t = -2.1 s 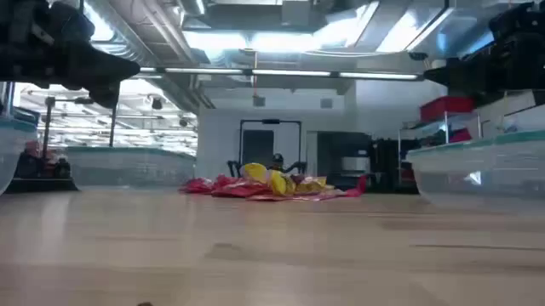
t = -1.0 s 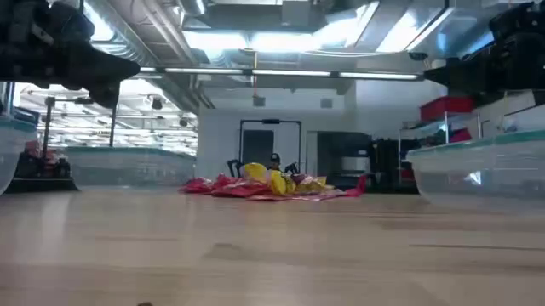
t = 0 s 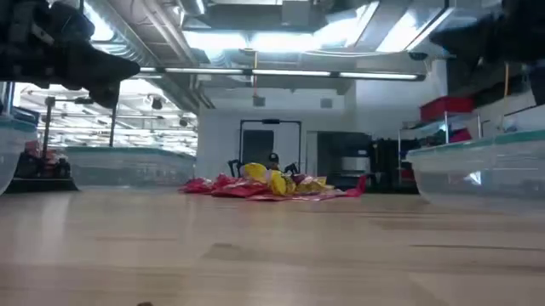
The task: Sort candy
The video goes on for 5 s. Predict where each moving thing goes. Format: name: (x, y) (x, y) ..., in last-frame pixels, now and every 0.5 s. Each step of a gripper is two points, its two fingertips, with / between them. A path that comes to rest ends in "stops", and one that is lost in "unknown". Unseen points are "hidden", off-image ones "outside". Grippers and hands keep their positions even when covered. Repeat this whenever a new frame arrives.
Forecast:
clear plastic container with teal-rimmed lid: (484, 173) (484, 173) (484, 173) (484, 173) (484, 173) (484, 173) (447, 172) (410, 172) (371, 169) (329, 163) (287, 156)
left gripper: (141, 68)/(139, 71) (141, 71)/(139, 75) (141, 74)/(140, 77) (141, 75)/(140, 78) (141, 75)/(140, 78) (141, 75)/(140, 78) (141, 75)/(140, 78) (141, 75)/(140, 78) (142, 69)/(140, 72) (144, 53)/(142, 57) (146, 38)/(144, 42)
right gripper: (429, 37)/(431, 39) (395, 42)/(398, 43) (308, 77)/(312, 78) (307, 132)/(310, 132) (437, 112)/(441, 111) (433, 156)/(437, 156) (417, 140)/(421, 140) (401, 124)/(405, 124) (387, 107)/(391, 107) (375, 88)/(380, 88) (364, 70)/(369, 69)

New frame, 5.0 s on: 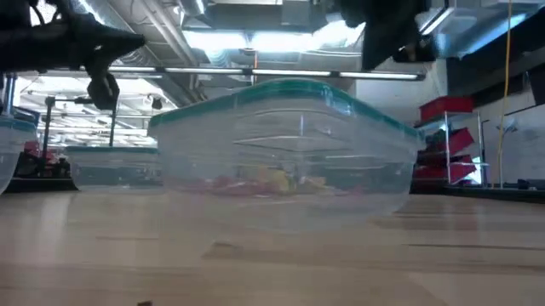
clear plastic container with teal-rimmed lid: (287, 156) (287, 156) (296, 161) (305, 165) stops
left gripper: (146, 38)/(144, 42) (158, 28)/(156, 31) (174, 45)/(172, 48) (191, 61)/(189, 65) (191, 64)/(189, 67) (191, 66)/(190, 70) (193, 61)/(191, 64) (196, 45)/(195, 49) (195, 37)/(194, 41) (188, 39)/(186, 44) (182, 36)/(181, 41)
right gripper: (364, 70)/(369, 69) (339, 122)/(344, 122) (321, 99)/(326, 100) (304, 76)/(307, 77) (297, 76)/(301, 78) (290, 76)/(294, 78) (286, 76)/(290, 78) (286, 76)/(290, 78) (286, 76)/(290, 78) (285, 76)/(289, 78) (272, 45)/(275, 48)

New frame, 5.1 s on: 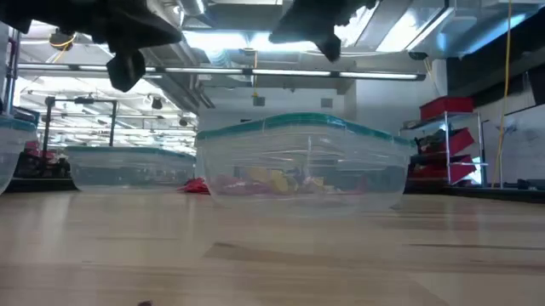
clear plastic container with teal-rimmed lid: (305, 165) (305, 165) (292, 165) (259, 167) (259, 167) (260, 167) (263, 167) (257, 166) (259, 163) (277, 161) (275, 162)
left gripper: (181, 36)/(180, 40) (195, 46)/(192, 50) (233, 62)/(230, 67) (307, 88)/(304, 94) (275, 118)/(269, 121) (261, 130)/(254, 132) (267, 131)/(260, 133) (270, 119)/(264, 122) (265, 110)/(259, 114) (280, 122)/(273, 125) (295, 119)/(289, 122)
right gripper: (269, 38)/(272, 42) (366, 69)/(370, 70) (401, 94)/(405, 93) (342, 110)/(346, 105) (318, 157)/(321, 159) (308, 168)/(312, 172) (326, 99)/(329, 110) (355, 84)/(358, 96) (375, 151)/(378, 147) (397, 152)/(399, 138) (406, 176)/(410, 170)

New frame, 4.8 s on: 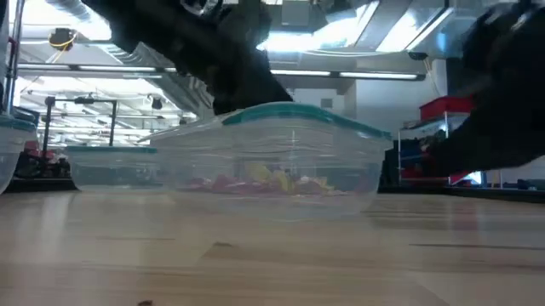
clear plastic container with teal-rimmed lid: (272, 162) (280, 162) (290, 165) (307, 165) (303, 164) (275, 165) (286, 166) (295, 161) (298, 160) (296, 160) (286, 160)
left gripper: (302, 116)/(296, 120) (284, 123)/(278, 126) (296, 127)/(290, 129) (302, 127)/(296, 129) (305, 124)/(298, 127) (311, 123)/(304, 126) (315, 122)/(308, 125) (319, 113)/(311, 117) (319, 111)/(311, 115) (315, 111)/(307, 115) (305, 111)/(297, 115)
right gripper: (422, 166)/(425, 154) (381, 190)/(387, 195) (351, 144)/(355, 147) (387, 118)/(392, 123) (381, 162)/(385, 168) (336, 133)/(340, 152) (375, 129)/(380, 136) (409, 145)/(415, 149) (443, 163)/(447, 169) (428, 166)/(430, 179) (396, 150)/(399, 169)

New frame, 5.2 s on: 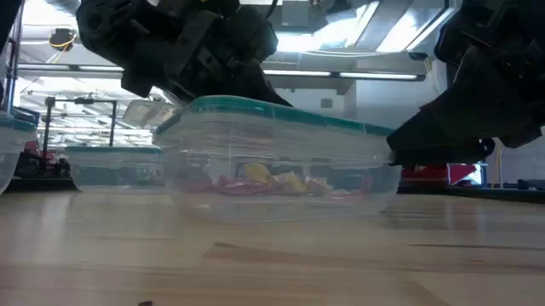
clear plastic container with teal-rimmed lid: (280, 161) (284, 164) (284, 164) (274, 163) (265, 163) (264, 162) (263, 163) (252, 163) (235, 162) (250, 161) (269, 161)
left gripper: (300, 112)/(292, 116) (314, 121)/(307, 124) (314, 121)/(307, 124) (315, 117)/(307, 121) (316, 113)/(308, 117) (318, 95)/(313, 102) (262, 67)/(257, 70) (220, 124)/(211, 126) (266, 103)/(260, 107) (264, 108)/(257, 112) (268, 121)/(260, 124)
right gripper: (387, 140)/(390, 162) (422, 63)/(427, 66) (375, 41)/(385, 37) (382, 107)/(390, 106) (389, 174)/(396, 175) (394, 129)/(396, 143) (363, 67)/(372, 83) (352, 139)/(363, 151) (403, 182)/(416, 178) (389, 191)/(397, 187) (366, 154)/(360, 175)

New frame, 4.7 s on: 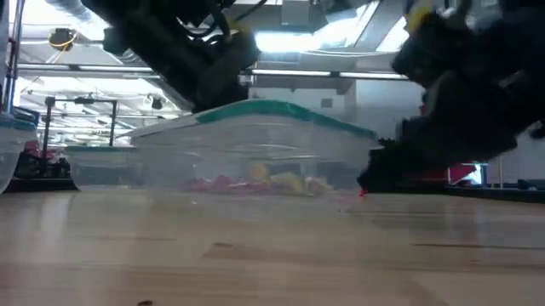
clear plastic container with teal-rimmed lid: (258, 161) (277, 162) (281, 164) (272, 158) (265, 158) (277, 162) (289, 164) (294, 164) stops
left gripper: (246, 122)/(238, 124) (283, 121)/(275, 124) (302, 120)/(294, 123) (296, 111)/(288, 115) (276, 113)/(268, 117) (283, 118)/(274, 121) (298, 121)/(290, 124) (302, 122)/(295, 125) (291, 119)/(284, 122) (286, 117)/(279, 120) (286, 116)/(278, 120)
right gripper: (358, 180)/(364, 188) (372, 136)/(357, 167) (359, 125)/(349, 165) (367, 122)/(365, 155) (380, 150)/(376, 177) (355, 153)/(362, 175) (338, 150)/(348, 173) (340, 140)/(350, 166) (355, 58)/(340, 118) (342, 10)/(328, 46) (335, 49)/(315, 40)

